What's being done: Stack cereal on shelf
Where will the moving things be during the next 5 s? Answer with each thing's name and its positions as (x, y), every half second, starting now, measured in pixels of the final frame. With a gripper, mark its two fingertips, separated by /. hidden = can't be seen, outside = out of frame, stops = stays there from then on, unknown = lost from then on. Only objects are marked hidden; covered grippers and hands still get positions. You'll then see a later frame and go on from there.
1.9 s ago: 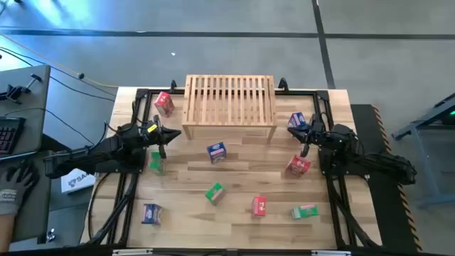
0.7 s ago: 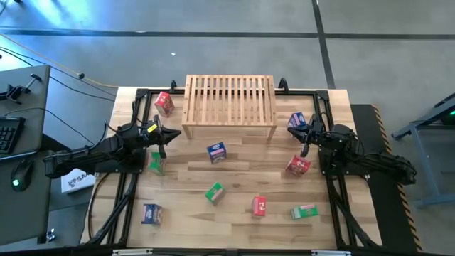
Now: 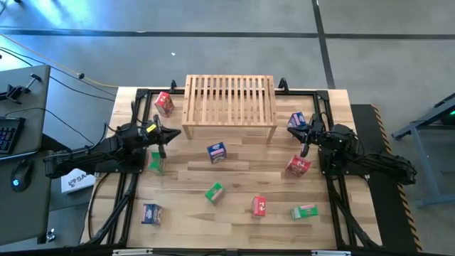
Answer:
blue cereal box: (217, 153) (217, 153) (217, 153) (217, 153) (217, 153) hidden hidden hidden hidden (218, 148) (210, 108)
robot's left gripper: (181, 132)/(181, 132) (178, 126)/(178, 126) (176, 137)/(176, 138) (204, 146)/(204, 146) (216, 148)/(216, 156) (219, 143)/(221, 154) (214, 141)/(218, 152) (211, 144)/(215, 155) (214, 148)/(217, 156) (213, 143)/(214, 150) (204, 103)/(205, 110)

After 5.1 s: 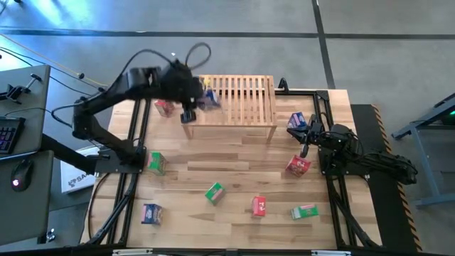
blue cereal box: (209, 100) (203, 86) (202, 80) (203, 78) stops
robot's left gripper: (201, 95)/(202, 102) (196, 81)/(197, 87) (197, 75)/(198, 82) (198, 70)/(200, 81) (198, 64)/(200, 75) (192, 89)/(194, 95) (202, 91)/(202, 92) (199, 85)/(199, 86) (200, 85)/(200, 85) (209, 86)/(210, 87) (211, 85)/(211, 85)

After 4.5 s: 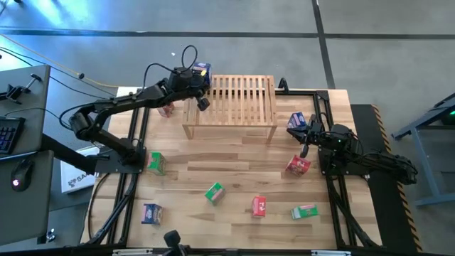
robot's left gripper: (209, 86)/(210, 87) (211, 85)/(211, 85) (205, 103)/(205, 103) (203, 128)/(203, 128) (204, 130)/(204, 130) (204, 129)/(204, 129) (212, 131)/(212, 131) (209, 121)/(209, 122) (209, 119)/(209, 119) stops
robot's right gripper: (287, 130)/(287, 130) (287, 130)/(287, 130) (287, 130)/(287, 130) (287, 130)/(287, 130) (287, 130)/(287, 130) (287, 129)/(287, 129) (290, 129)/(290, 129) (295, 124)/(295, 124) (290, 127)/(290, 124) (282, 131)/(286, 124) (290, 143)/(295, 136)

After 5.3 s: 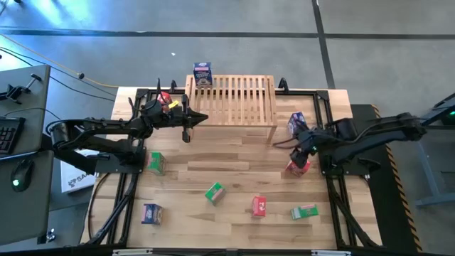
red cereal box: (298, 166) (296, 168) (294, 169) (285, 168) (257, 142) (238, 106) (234, 92) (232, 91) (233, 91) (243, 92) (248, 93)
robot's right gripper: (289, 157)/(294, 149) (297, 169)/(305, 159) (294, 176)/(301, 166) (290, 172)/(293, 167) (260, 154)/(261, 147) (242, 102)/(243, 94) (241, 95)/(241, 89) (238, 94)/(239, 83) (231, 90)/(233, 79) (231, 87)/(233, 76) (270, 82)/(270, 81)

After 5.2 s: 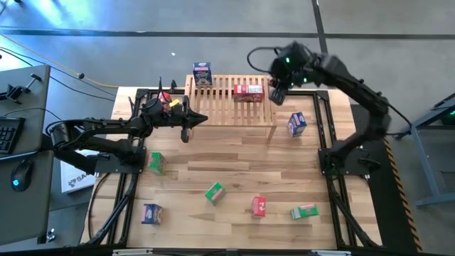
red cereal box: (248, 93) (248, 93) (246, 94) (244, 96) (242, 96) (247, 88) (257, 92) (251, 97) (258, 101) (268, 107) (269, 107)
robot's right gripper: (268, 85)/(269, 83) (267, 90)/(267, 90) (253, 108)/(255, 105) (249, 106)/(255, 94) (245, 103)/(249, 96) (252, 91)/(255, 86) (267, 96)/(270, 91) (259, 99)/(261, 95) (258, 100)/(261, 93) (257, 98)/(260, 90) (274, 107)/(278, 99)

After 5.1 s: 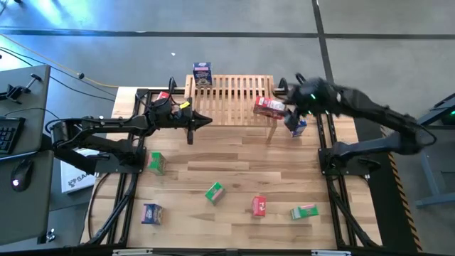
red cereal box: (269, 107) (269, 107) (270, 104) (271, 99) (270, 113) (255, 143) (245, 152) (245, 154) stops
robot's right gripper: (277, 112)/(282, 104) (281, 120)/(289, 110) (274, 116)/(280, 106) (276, 108)/(279, 103) (281, 116)/(283, 111) (263, 151)/(265, 145) (253, 156)/(255, 151) (249, 158)/(252, 148) (251, 158)/(252, 148) (246, 159)/(248, 147) (249, 163)/(251, 151)

